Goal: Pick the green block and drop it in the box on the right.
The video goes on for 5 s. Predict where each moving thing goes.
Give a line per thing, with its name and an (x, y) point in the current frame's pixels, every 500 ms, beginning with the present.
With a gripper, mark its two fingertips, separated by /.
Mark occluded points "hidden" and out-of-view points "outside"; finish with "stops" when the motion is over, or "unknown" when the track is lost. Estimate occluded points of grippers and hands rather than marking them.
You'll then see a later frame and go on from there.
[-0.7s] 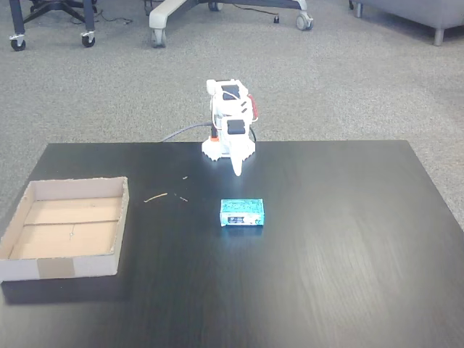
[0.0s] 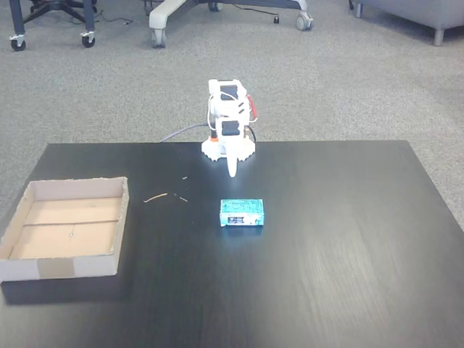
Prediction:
teal green block: (241, 212) (241, 212) (241, 212) (185, 184) (98, 162) (69, 207) (66, 220) stops
white robot gripper: (232, 176)/(232, 174) (234, 194)/(233, 190) (234, 213)/(234, 204) (173, 188)/(182, 181) (82, 158)/(101, 159) (76, 161)/(95, 171) (174, 162)/(182, 168) (235, 174)/(235, 172) (239, 175)/(239, 173) stops

